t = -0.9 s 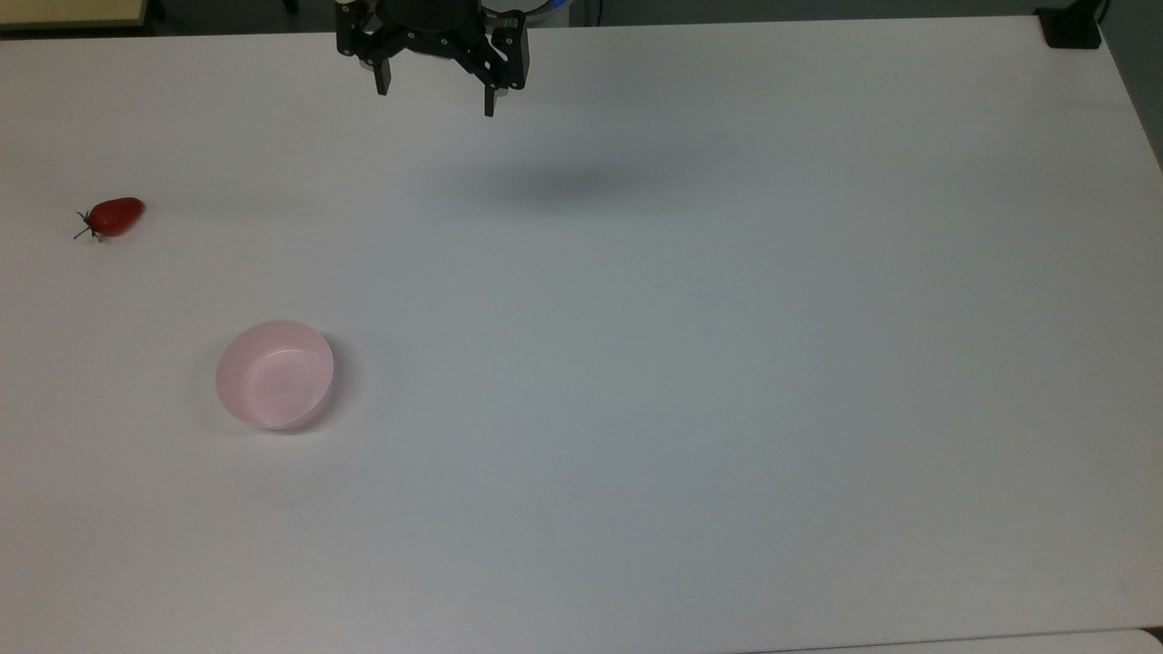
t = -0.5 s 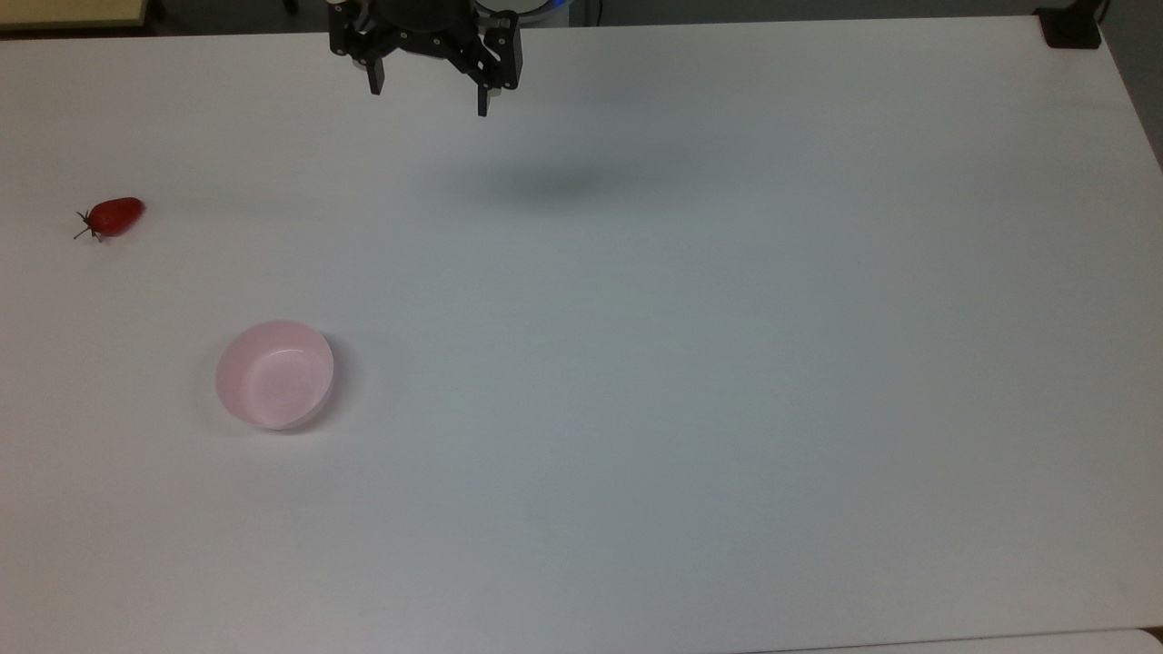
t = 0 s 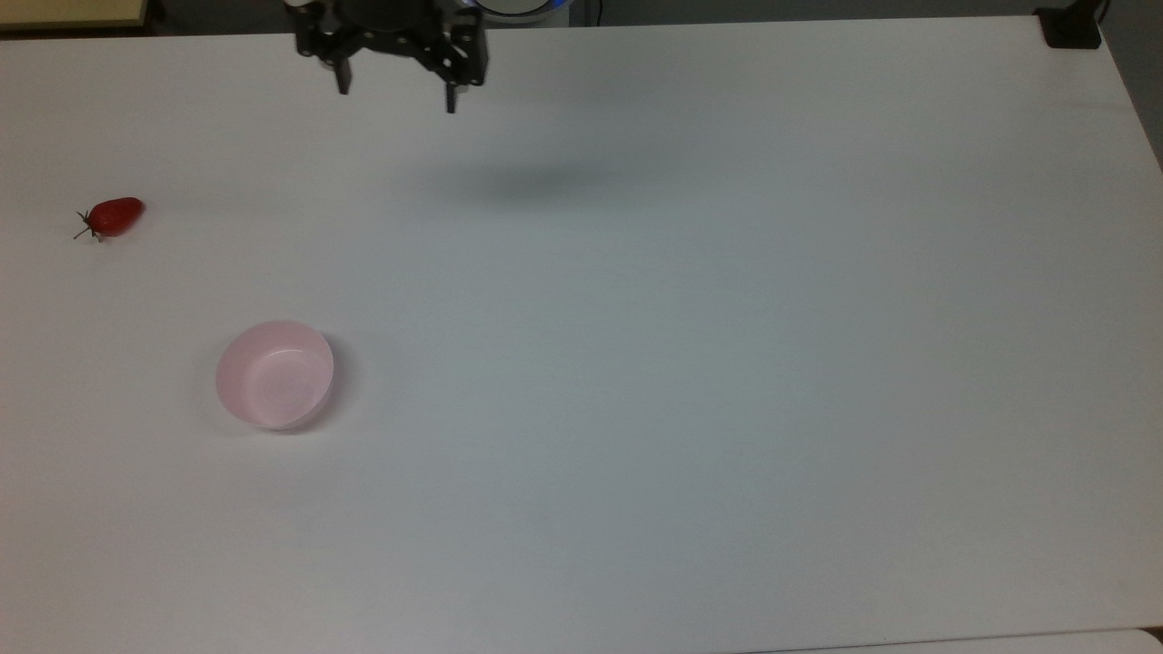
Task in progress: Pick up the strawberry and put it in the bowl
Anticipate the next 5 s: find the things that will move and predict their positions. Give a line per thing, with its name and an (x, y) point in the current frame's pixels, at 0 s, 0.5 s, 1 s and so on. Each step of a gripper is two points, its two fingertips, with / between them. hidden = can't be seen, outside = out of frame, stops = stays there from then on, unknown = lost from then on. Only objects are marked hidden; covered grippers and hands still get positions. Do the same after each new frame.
red strawberry: (113, 218) (113, 218) (113, 218) (113, 218) (117, 222) (105, 233) (136, 271) (210, 319) (245, 361) (300, 371) (300, 371)
gripper: (349, 86)/(447, 102) (169, 105)/(251, 138) (91, 132)/(152, 174) (91, 176)/(144, 217) (100, 205)/(147, 241) (100, 225)/(126, 244) (132, 267)/(158, 289) (208, 319)/(234, 342) (239, 357)/(266, 380) (241, 346)/(301, 392) (324, 241)/(406, 276)

